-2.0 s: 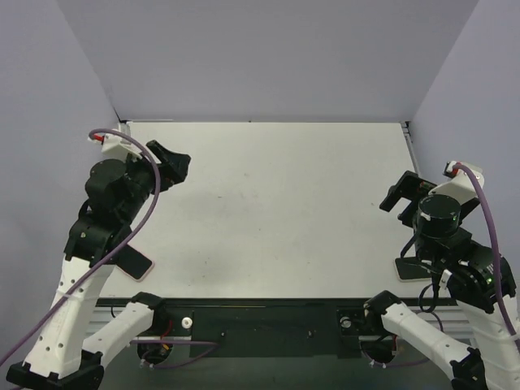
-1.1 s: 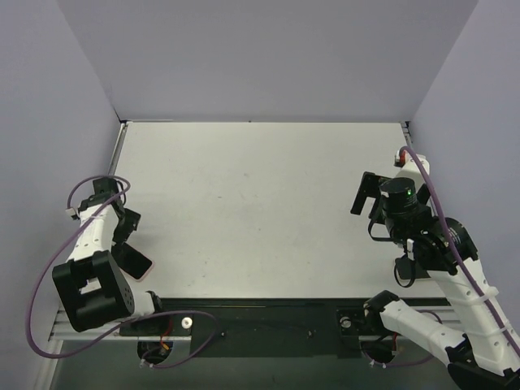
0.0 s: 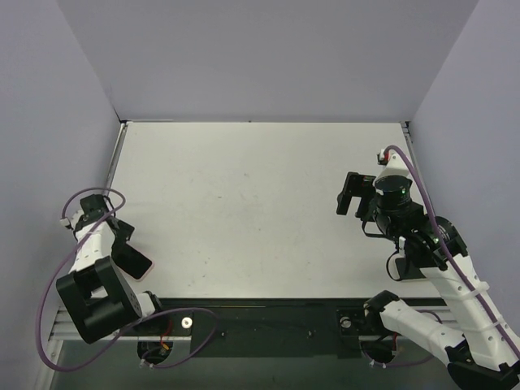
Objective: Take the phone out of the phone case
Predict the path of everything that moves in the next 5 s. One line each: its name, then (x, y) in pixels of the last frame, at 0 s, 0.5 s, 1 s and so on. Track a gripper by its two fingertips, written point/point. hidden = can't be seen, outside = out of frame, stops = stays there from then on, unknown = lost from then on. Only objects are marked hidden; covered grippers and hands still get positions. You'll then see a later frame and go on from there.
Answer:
black smartphone: (132, 260) (132, 260) (132, 258) (142, 253) (186, 237) (222, 229) (246, 230) (257, 232) (269, 224) (277, 198) (272, 201)
pink phone case: (132, 260) (132, 260) (132, 258) (142, 253) (186, 237) (222, 229) (246, 230) (257, 232) (269, 224) (277, 198) (272, 201)
robot's left gripper: (110, 264)/(126, 241) (116, 270)/(131, 247) (117, 260)/(128, 245) (121, 260)/(134, 242) (169, 223)/(186, 210) (221, 229)/(238, 220) (239, 228)/(256, 218) (243, 223)/(259, 213) (210, 206)/(226, 194) (245, 212)/(248, 202) (248, 205)/(254, 200)
robot's right gripper: (339, 197)/(376, 200) (338, 196)/(375, 200) (334, 196)/(370, 200) (334, 195)/(369, 200) (307, 212)/(339, 213) (253, 247)/(275, 235) (256, 245)/(271, 237) (261, 246)/(264, 244) (282, 231)/(284, 231) (281, 205)/(281, 207) (278, 211)/(278, 212)

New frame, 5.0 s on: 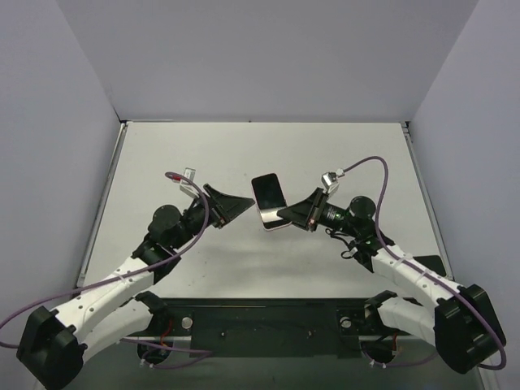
black smartphone: (271, 202) (264, 245) (265, 256) (266, 239) (245, 173) (263, 141) (283, 139) (308, 135) (311, 134) (311, 138) (308, 140)
pink phone case: (271, 202) (264, 245) (265, 256) (266, 239) (245, 173) (263, 141) (283, 139) (308, 135) (311, 134) (311, 138) (308, 140)
robot's left gripper: (246, 204)/(253, 199) (243, 198)/(257, 207) (253, 232)/(255, 245) (260, 234)/(260, 234) (228, 167)/(228, 165) (251, 134)/(250, 132) (270, 139)/(269, 137) (269, 159)/(276, 152) (287, 154)/(288, 146) (287, 153)/(288, 143) (285, 147)/(286, 143)
robot's right gripper: (278, 212)/(278, 214) (276, 254)/(277, 252) (281, 264)/(281, 261) (282, 252)/(283, 250) (281, 153)/(292, 167) (282, 121)/(284, 134) (292, 124)/(293, 128) (322, 113)/(321, 116) (316, 126)/(315, 129) (318, 123)/(317, 125) (313, 124)/(312, 127)

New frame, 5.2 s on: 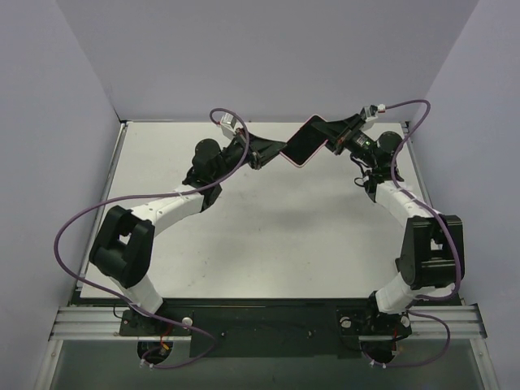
robot's left gripper: (285, 144)/(285, 144) (286, 147)/(286, 145) (285, 150)/(285, 144) (288, 153)/(288, 149) (290, 157)/(290, 156) (292, 165)/(292, 165) (293, 171)/(292, 171) (296, 165)/(296, 165) (286, 175)/(286, 179) (296, 174)/(295, 171) (301, 174)/(301, 173)
robot's right gripper: (313, 124)/(313, 127) (316, 124)/(316, 127) (315, 127)/(315, 129) (315, 121)/(315, 123) (312, 120)/(312, 122) (309, 125)/(309, 127) (303, 123)/(302, 126) (305, 114)/(304, 117) (311, 117)/(311, 119) (306, 119)/(306, 121) (305, 120)/(306, 122)

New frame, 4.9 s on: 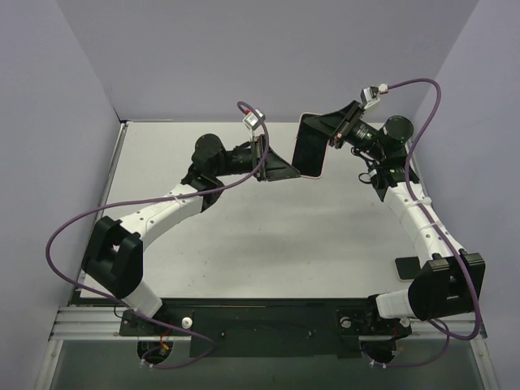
robot's left gripper: (300, 174)/(300, 173) (301, 180)/(301, 180) (298, 187)/(297, 189) (297, 187)/(295, 190) (297, 187)/(296, 189) (297, 187)/(296, 190) (297, 187)/(296, 191) (297, 170)/(299, 171) (288, 172)/(291, 173) (262, 172)/(265, 175) (290, 167)/(288, 164)
robot's right gripper: (305, 120)/(306, 122) (303, 125)/(303, 127) (299, 128)/(299, 131) (298, 126)/(297, 129) (298, 123)/(297, 126) (298, 122)/(296, 126) (295, 122)/(293, 126) (301, 116)/(298, 122) (306, 116)/(303, 122) (313, 119)/(311, 123) (314, 119)/(313, 122)

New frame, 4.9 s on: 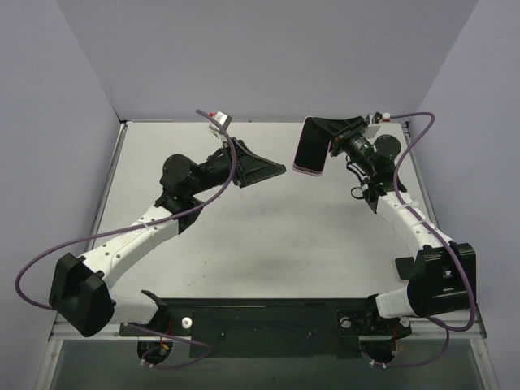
black smartphone: (313, 145) (313, 145) (313, 146) (307, 157) (305, 154) (296, 145) (292, 145) (291, 145) (291, 149) (290, 156) (290, 172)
pink phone case: (313, 146) (313, 146) (313, 146) (307, 157) (305, 155) (296, 146) (292, 145) (291, 145) (299, 152) (338, 170) (367, 179)
robot's left gripper: (285, 167)/(283, 167) (297, 170)/(296, 165) (300, 168)/(299, 163) (306, 168)/(307, 163) (306, 164)/(306, 163) (297, 156)/(297, 155) (293, 155)/(293, 154) (292, 155)/(292, 154) (293, 158)/(293, 157) (292, 164)/(292, 163) (287, 180)/(288, 180)
robot's right gripper: (314, 119)/(313, 122) (315, 118)/(313, 122) (314, 119)/(313, 123) (304, 129)/(305, 132) (303, 129)/(304, 132) (307, 149)/(309, 157) (304, 165)/(307, 167) (298, 168)/(301, 169) (297, 167)/(298, 168) (340, 181)/(343, 183) (373, 185)/(377, 187)

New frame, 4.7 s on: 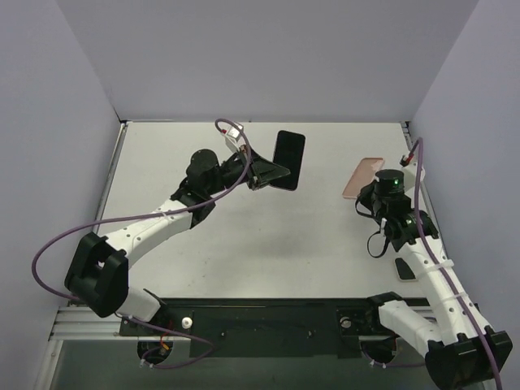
black smartphone: (288, 160) (292, 182) (305, 215) (314, 237) stops
pink phone case: (363, 178) (371, 179) (382, 189) (390, 196) (393, 197) (390, 191) (375, 172) (370, 155) stops
robot's left gripper: (288, 171)/(289, 171) (287, 190)/(288, 190) (300, 229)/(301, 229) (302, 243)/(303, 243) (302, 240)/(304, 244) (297, 220)/(304, 231) (279, 183)/(295, 190) (278, 188)/(292, 198) (269, 191)/(282, 204) (264, 189)/(278, 203) (265, 191)/(279, 204)
robot's right gripper: (363, 189)/(366, 192) (374, 191)/(378, 193) (391, 205)/(395, 206) (391, 211)/(395, 213) (395, 212)/(399, 214) (398, 206)/(402, 208) (379, 168)/(381, 170) (368, 156)/(380, 171) (416, 228)/(428, 258) (417, 258)/(426, 287) (416, 253)/(426, 281)

